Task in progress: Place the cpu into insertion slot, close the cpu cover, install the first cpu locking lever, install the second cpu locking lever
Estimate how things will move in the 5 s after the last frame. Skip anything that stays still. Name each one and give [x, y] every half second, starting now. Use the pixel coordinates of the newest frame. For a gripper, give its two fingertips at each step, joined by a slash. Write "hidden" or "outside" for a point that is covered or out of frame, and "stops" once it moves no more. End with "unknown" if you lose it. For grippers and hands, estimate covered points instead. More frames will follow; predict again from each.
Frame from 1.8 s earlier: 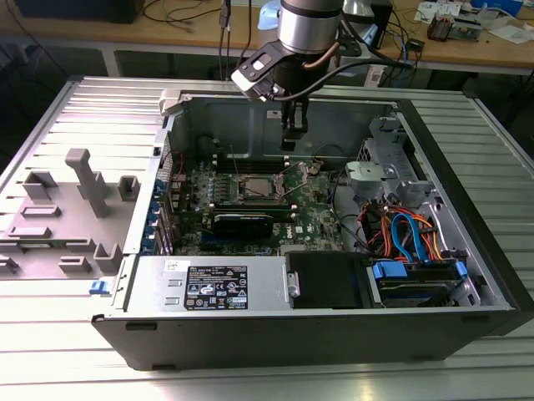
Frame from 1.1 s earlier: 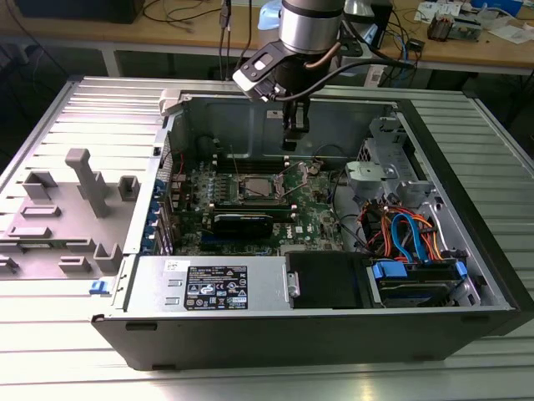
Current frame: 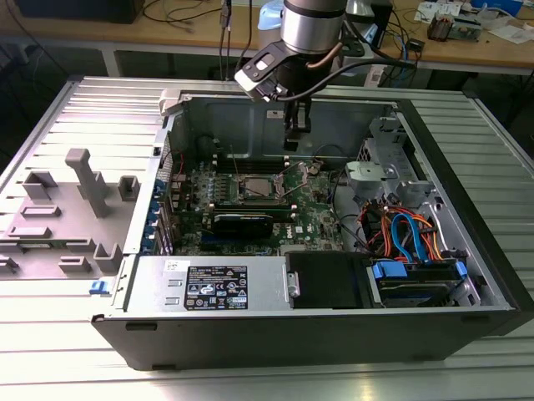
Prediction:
gripper: [288, 149]/[288, 148] [288, 149]/[288, 148] [289, 149]/[289, 148] [289, 149]/[289, 148] [289, 148]/[289, 147] [292, 147]/[291, 147] [296, 148]/[296, 147] [301, 148]/[301, 148] stops

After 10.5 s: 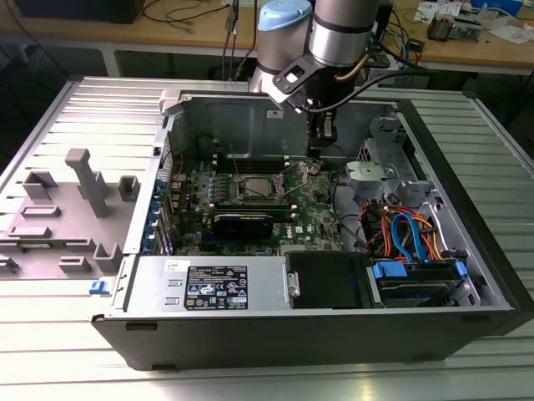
gripper: [310, 155]/[310, 155] [312, 155]/[312, 155] [313, 157]/[313, 157] [314, 159]/[314, 159] [317, 159]/[317, 159] [317, 162]/[317, 161] [316, 164]/[316, 164] [317, 165]/[317, 165] stops

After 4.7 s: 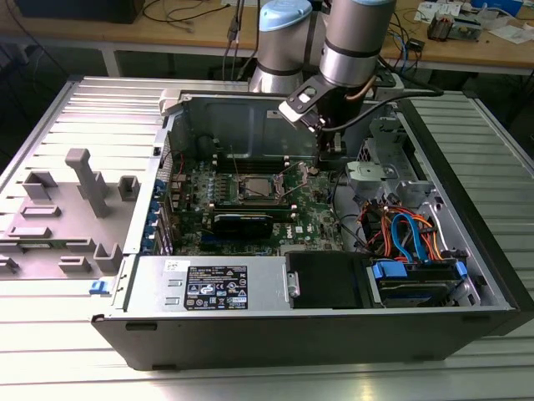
gripper: [319, 166]/[319, 166] [317, 171]/[317, 171] [310, 173]/[310, 173] [307, 173]/[307, 173] [307, 173]/[307, 173] [306, 173]/[306, 173] [305, 173]/[305, 173] [303, 173]/[303, 173] [303, 172]/[303, 172] [298, 172]/[298, 171] [297, 172]/[297, 171]

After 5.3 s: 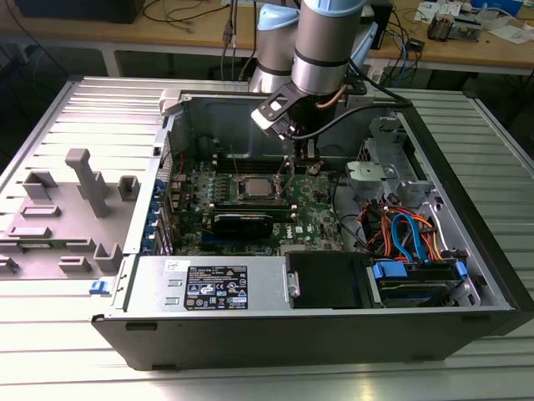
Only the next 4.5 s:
gripper: [297, 172]/[297, 171] [293, 172]/[293, 172] [293, 172]/[293, 172] [291, 172]/[291, 172] [289, 172]/[289, 172] stops

